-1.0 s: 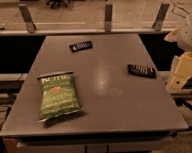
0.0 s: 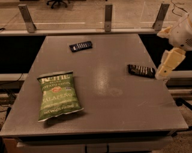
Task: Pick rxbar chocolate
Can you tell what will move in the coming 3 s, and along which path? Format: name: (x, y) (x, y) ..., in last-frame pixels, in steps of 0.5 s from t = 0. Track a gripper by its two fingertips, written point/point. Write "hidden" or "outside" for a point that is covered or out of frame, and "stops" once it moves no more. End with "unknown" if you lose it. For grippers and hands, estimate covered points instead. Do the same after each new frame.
black rxbar chocolate bar: (142, 71) (142, 71) (142, 71) (141, 71) (141, 69) (141, 64) (138, 59)
robot gripper: (158, 78)/(157, 34) (153, 75)/(154, 38) (150, 78)/(151, 46) (145, 77)/(146, 55) (143, 73)/(143, 62) (142, 68)/(142, 58) (140, 62)/(140, 53)

